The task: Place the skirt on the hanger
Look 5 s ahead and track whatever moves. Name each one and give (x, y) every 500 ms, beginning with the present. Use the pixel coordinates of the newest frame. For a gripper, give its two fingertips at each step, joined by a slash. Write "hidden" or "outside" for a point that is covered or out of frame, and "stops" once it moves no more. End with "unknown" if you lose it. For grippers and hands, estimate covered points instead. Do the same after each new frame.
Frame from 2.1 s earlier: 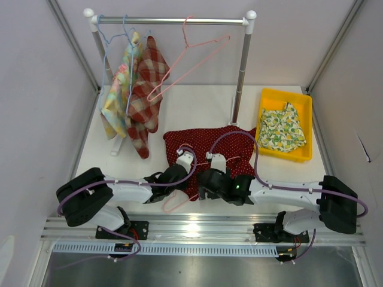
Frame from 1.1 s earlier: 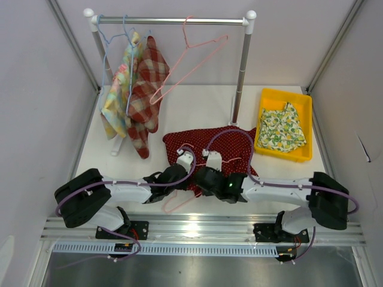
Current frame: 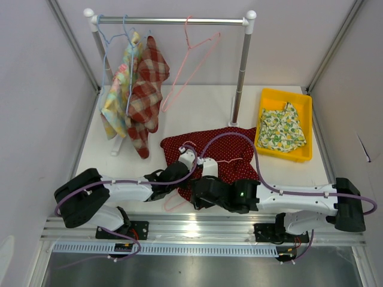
red polka-dot skirt: (214, 163) (215, 163) (215, 163) (214, 163) (215, 165) (210, 174) (210, 174) (208, 173) (208, 171) (212, 169) (213, 167)
pink wire hanger: (199, 175) (200, 173) (200, 171) (200, 171) (205, 167) (203, 165) (203, 165) (201, 163) (201, 160) (203, 154) (198, 144)
robot's left gripper: (190, 175)/(190, 175) (191, 173)/(191, 173) (192, 171)/(192, 171) (192, 171)/(192, 171) (197, 166)/(197, 166) (195, 168)/(195, 168) (193, 167)/(193, 167) (190, 165)/(190, 165) (189, 163)/(189, 163) (195, 156)/(195, 156) (188, 147)/(188, 147)
robot's right gripper: (192, 199)/(204, 195) (190, 212)/(202, 208) (193, 211)/(208, 207) (197, 204)/(199, 203) (196, 207)/(197, 207) (195, 216)/(212, 205) (240, 188)/(256, 191) (241, 192)/(256, 196) (251, 181)/(251, 181) (259, 180)/(259, 180) (261, 183)/(262, 183)

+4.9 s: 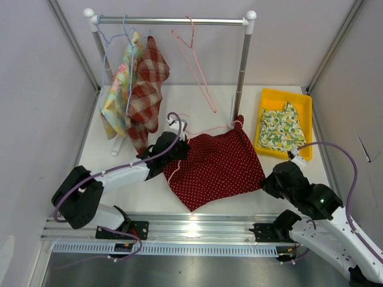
red polka-dot skirt: (213, 167) (209, 166) (208, 168) (209, 169) (209, 169) (210, 170) (211, 171) (210, 171) (198, 178) (182, 181) (174, 162)
pink wire hanger: (198, 144) (197, 143) (198, 147) (200, 149) (200, 149) (201, 148) (202, 147) (200, 146) (192, 147) (177, 149) (168, 129)
robot's left gripper: (189, 147)/(189, 147) (191, 146)/(191, 146) (194, 151)/(194, 151) (195, 153)/(195, 153) (195, 153)/(195, 153) (195, 152)/(195, 152) (197, 149)/(197, 149) (195, 147)/(195, 147) (189, 150)/(189, 150) (173, 150)/(173, 150) (161, 129)/(161, 129)
robot's right gripper: (261, 183)/(262, 183) (257, 183)/(261, 185) (199, 194)/(213, 189) (170, 210)/(182, 201) (184, 208)/(187, 206) (187, 215)/(187, 214) (198, 220)/(198, 220) (196, 222)/(197, 221) (188, 200)/(206, 190) (218, 152)/(237, 151) (221, 147)/(240, 147)

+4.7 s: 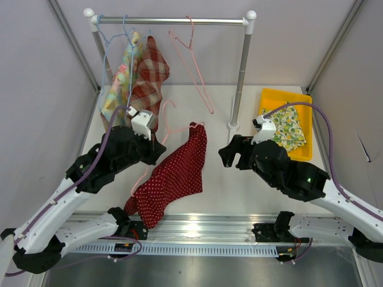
red polka-dot skirt: (174, 178) (175, 148) (177, 119) (168, 97) (168, 99) (171, 94) (173, 93) stops
pink wire hanger: (168, 146) (168, 113) (168, 80) (159, 59) (166, 63) stops
lemon-print skirt: (281, 129) (281, 129) (281, 129) (281, 129) (281, 129) (281, 129) (281, 129) (281, 129) (281, 130) (282, 129) (280, 120)
robot's left gripper: (165, 147)/(165, 147) (166, 113)/(166, 113) (166, 83)/(166, 83) (159, 62)/(159, 62) (165, 66)/(165, 66) (161, 72)/(176, 73) (146, 57)/(166, 61) (130, 79)/(150, 84) (150, 120)/(164, 126) (156, 132)/(169, 138) (160, 136)/(173, 141)
robot's right gripper: (220, 150)/(239, 150) (222, 143)/(241, 143) (225, 140)/(244, 141) (227, 139)/(246, 141) (226, 143)/(243, 146) (227, 150)/(240, 153) (237, 150)/(248, 153) (262, 125)/(271, 131) (260, 119)/(268, 125) (270, 121)/(270, 121) (287, 97)/(287, 97)

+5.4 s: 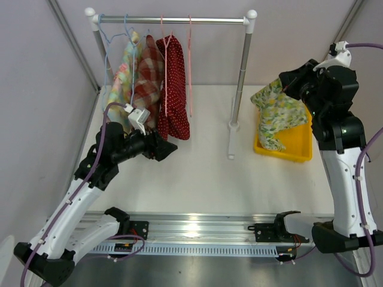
lemon-print skirt: (278, 112) (248, 108) (231, 156) (229, 176) (229, 186) (229, 183) (230, 183) (236, 181) (244, 177) (248, 179) (249, 181)
robot's left gripper: (165, 140)/(177, 146) (171, 146)/(182, 153) (175, 149)/(185, 155) (177, 168)/(189, 171) (173, 174)/(187, 175) (172, 167)/(186, 166) (174, 167)/(187, 166) (180, 165)/(193, 164) (193, 165)/(205, 166) (196, 183)/(203, 186) (208, 182)/(218, 187)
robot's right gripper: (283, 74)/(283, 74) (265, 66)/(265, 66) (256, 82)/(256, 82) (251, 143)/(261, 147) (208, 173)/(219, 172) (182, 207)/(195, 201) (177, 210)/(188, 204) (204, 203)/(204, 203) (233, 201)/(233, 201) (237, 182)/(237, 182) (241, 166)/(241, 166)

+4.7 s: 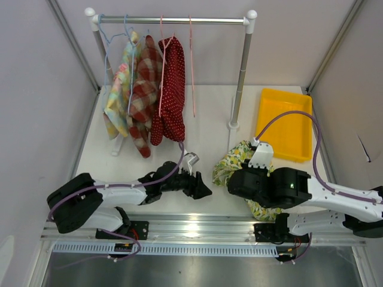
red polka-dot skirt: (170, 93) (172, 93) (172, 92) (174, 92) (172, 92) (172, 92) (172, 90) (172, 84) (174, 89) (173, 94) (171, 94)
lemon-print skirt: (250, 179) (249, 182) (242, 173) (241, 168) (242, 169) (241, 170) (229, 157) (206, 130) (205, 147) (205, 163) (205, 173)
robot's left gripper: (204, 186)/(212, 192) (214, 174)/(225, 179) (210, 177)/(223, 179) (212, 179)/(223, 180) (215, 176)/(220, 176) (211, 167)/(211, 167) (174, 146)/(174, 146) (163, 102)/(163, 102) (162, 126)/(162, 126) (162, 175)/(162, 175) (161, 178)/(163, 178)
robot's right gripper: (240, 177)/(240, 177) (241, 158)/(241, 158) (243, 142)/(243, 142) (244, 137)/(244, 137) (248, 139)/(248, 139) (256, 143)/(256, 143) (259, 140)/(259, 140) (255, 105)/(255, 105) (253, 124)/(253, 124) (240, 192)/(240, 192) (237, 192)/(250, 197)

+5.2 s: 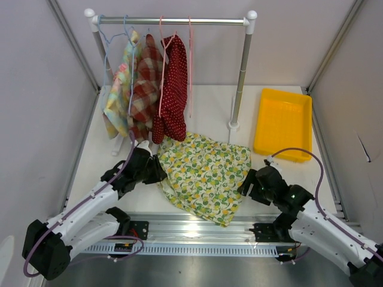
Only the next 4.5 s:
pink wire hanger: (191, 63) (189, 63) (190, 63) (189, 63) (189, 63) (189, 63) (190, 63) (189, 63) (189, 84) (194, 133)
robot's left gripper: (160, 176)/(166, 175) (158, 171)/(168, 170) (161, 118)/(171, 123) (179, 58)/(196, 61) (183, 57)/(198, 59) (188, 53)/(201, 55) (194, 51)/(194, 51) (192, 50)/(192, 50) (188, 58)/(188, 58) (193, 122)/(193, 122)
robot's right gripper: (239, 190)/(254, 196) (247, 175)/(249, 177) (247, 151)/(253, 154) (247, 149)/(256, 153) (246, 148)/(254, 151) (246, 148)/(254, 151) (248, 149)/(255, 151) (248, 149)/(255, 151) (248, 149)/(255, 151) (252, 151)/(259, 152)

